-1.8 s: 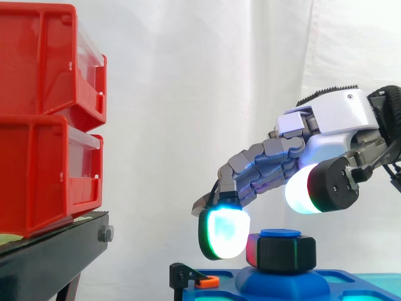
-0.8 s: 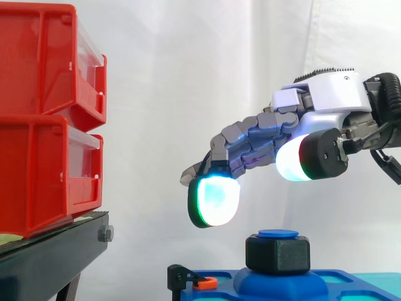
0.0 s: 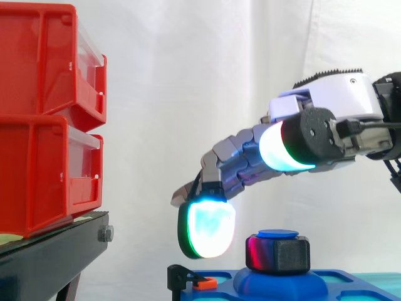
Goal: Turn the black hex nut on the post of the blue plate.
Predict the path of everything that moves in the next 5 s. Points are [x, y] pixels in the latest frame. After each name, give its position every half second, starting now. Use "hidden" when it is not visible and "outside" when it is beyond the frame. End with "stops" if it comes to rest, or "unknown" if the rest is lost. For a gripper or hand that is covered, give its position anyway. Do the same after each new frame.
robot's hand: [235, 209] [247, 242] [249, 245] [251, 249] [253, 247] [255, 249] [255, 248] [255, 245] [255, 244] [256, 246] [257, 249]

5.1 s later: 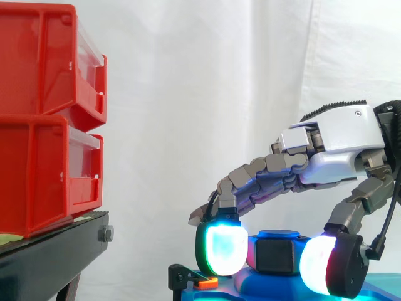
robot's hand: [257, 249] [258, 249] [258, 249] [258, 250] [257, 245] [237, 190] [267, 161] [340, 64] outside outside outside

